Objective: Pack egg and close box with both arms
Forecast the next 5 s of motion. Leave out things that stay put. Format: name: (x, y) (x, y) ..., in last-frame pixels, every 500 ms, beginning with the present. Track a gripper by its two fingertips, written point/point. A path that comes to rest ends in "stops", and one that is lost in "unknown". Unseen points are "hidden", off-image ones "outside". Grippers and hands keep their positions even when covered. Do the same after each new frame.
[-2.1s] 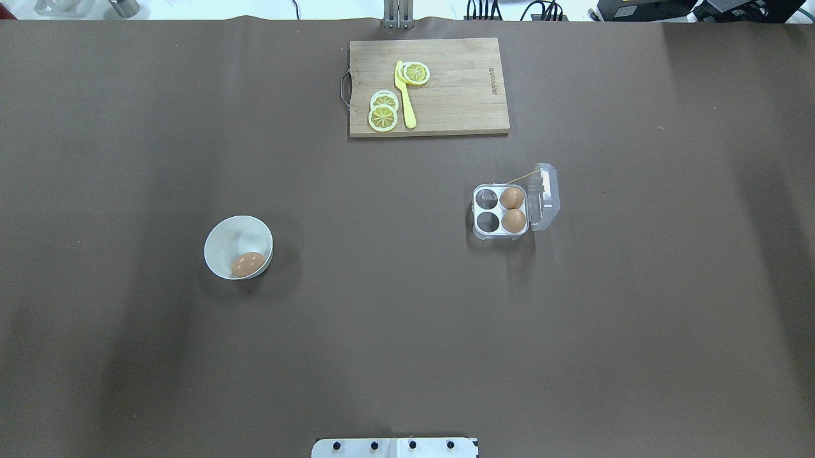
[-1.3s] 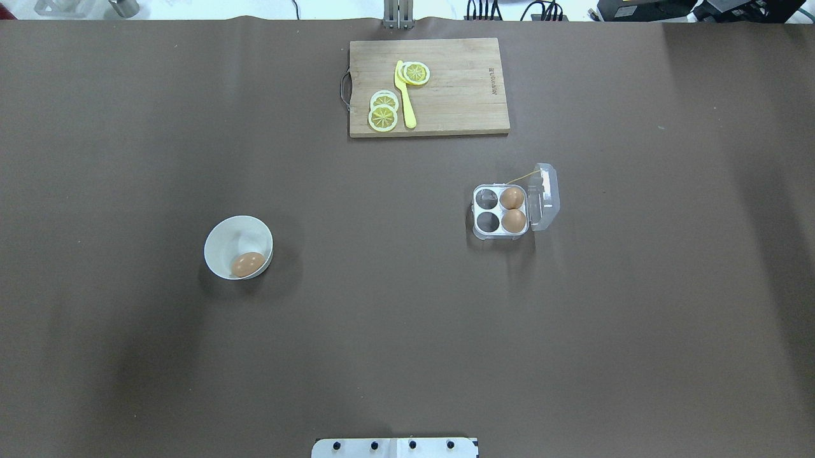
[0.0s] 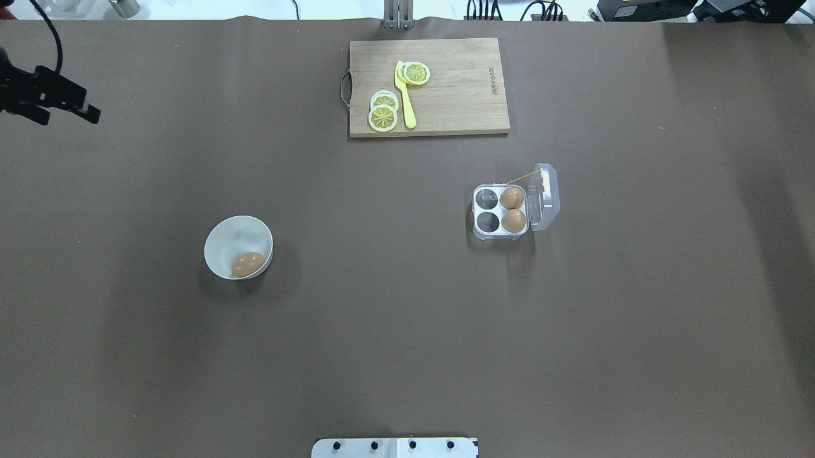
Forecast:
robot's left gripper: (42, 120)/(89, 118) (118, 130)/(164, 137) (157, 149)/(201, 162) (170, 157)/(211, 176) (194, 181)/(232, 204) (215, 204)/(250, 229) (224, 221)/(252, 243) (222, 223)/(248, 246) (223, 227)/(248, 252) (231, 240)/(254, 266) (231, 243)/(255, 269)

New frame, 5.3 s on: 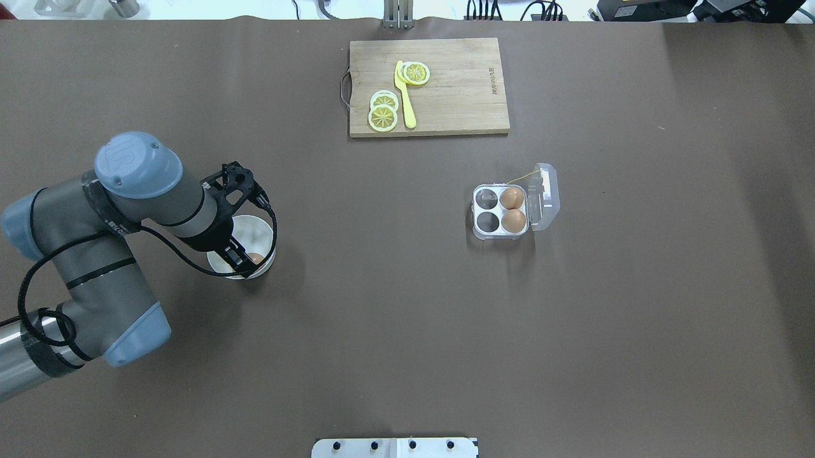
brown egg: (248, 263) (246, 262) (244, 261) (244, 260) (244, 260) (242, 260) (245, 259) (254, 254) (274, 237) (297, 221) (325, 210)
robot's left gripper: (229, 243)/(252, 270) (232, 245)/(252, 268) (236, 245)/(254, 267) (235, 246)/(254, 267) (236, 246)/(255, 267) (241, 249)/(255, 265) (245, 250)/(259, 265) (252, 243)/(266, 258) (266, 225)/(282, 239) (296, 209)/(314, 222) (329, 195)/(349, 207)

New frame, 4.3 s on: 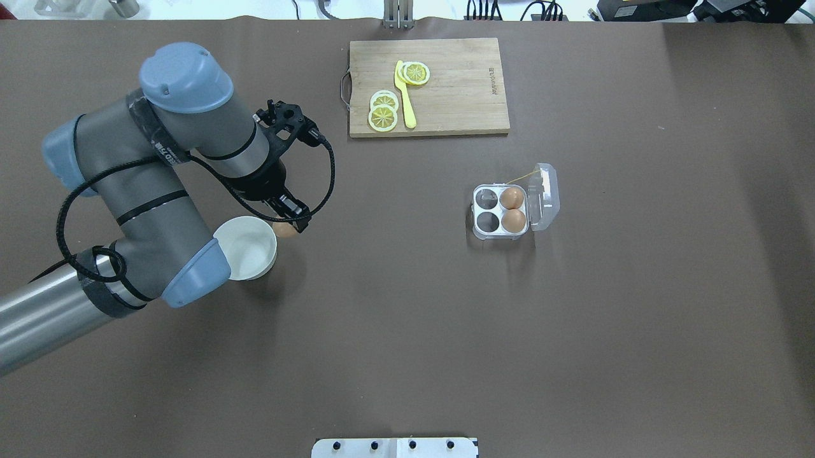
brown egg: (285, 226) (313, 215) (351, 202) (392, 196) (431, 203) (465, 206) (481, 203) (487, 198) (488, 203) (488, 214) (490, 217)
robot's left gripper: (283, 215)/(300, 229) (315, 201)/(334, 213) (347, 188)/(367, 198) (385, 187)/(406, 196) (425, 196)/(446, 203) (457, 200)/(479, 207) (473, 195)/(495, 201) (480, 190)/(502, 196) (478, 194)/(500, 200) (479, 202)/(501, 209) (478, 204)/(500, 211)

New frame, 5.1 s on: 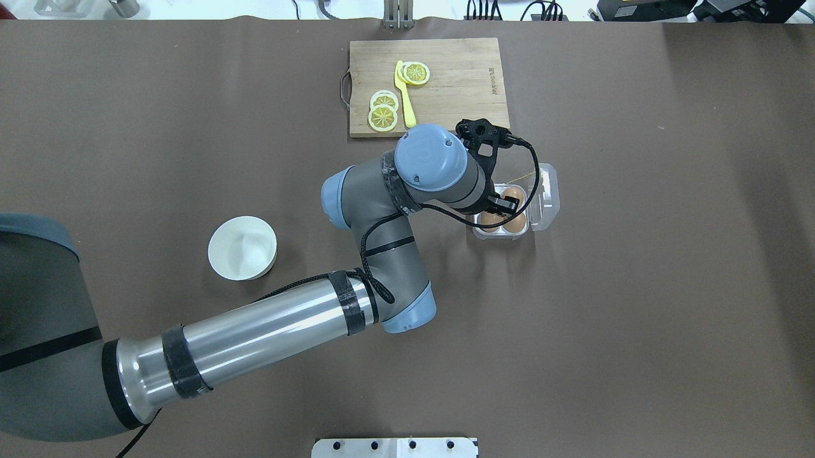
robot's left gripper: (477, 204)/(501, 211) (473, 197)/(510, 209) (469, 181)/(511, 192) (427, 156)/(473, 168) (340, 131)/(385, 147) (239, 120)/(282, 142) (131, 105)/(176, 131) (39, 104)/(85, 130) outside/(19, 144) outside outside

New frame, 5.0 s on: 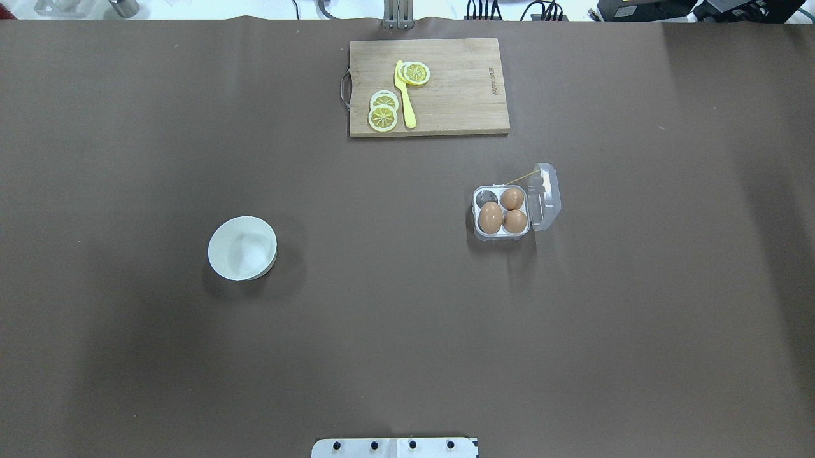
robot's right gripper: outside outside outside outside outside (799, 172)/(808, 176) (766, 174)/(766, 174) (733, 172)/(733, 172) (687, 176)/(687, 176) (644, 164)/(644, 164) (606, 151)/(606, 151)

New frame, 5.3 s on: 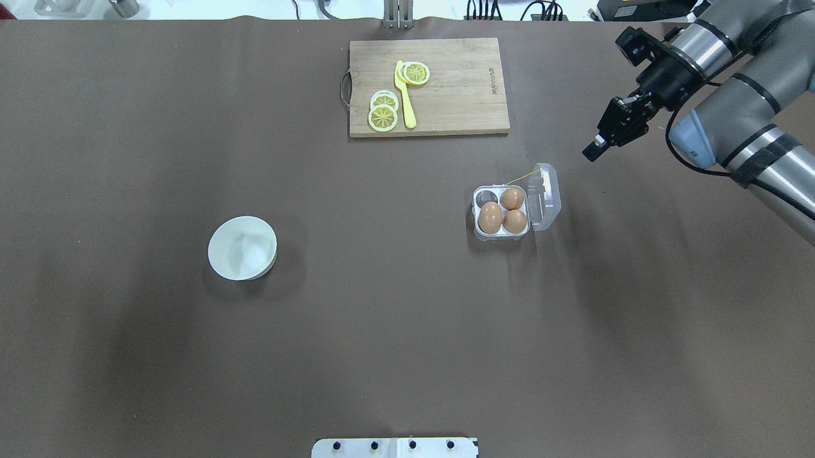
robot's right gripper: (587, 158)/(587, 158) (569, 173)/(569, 173) (560, 186)/(560, 186) (545, 185)/(545, 185) (527, 178)/(527, 178) (515, 176)/(515, 176) (527, 159)/(527, 159) (588, 135)/(588, 135) (651, 122)/(651, 122) (698, 112)/(713, 115) (760, 96)/(797, 101)

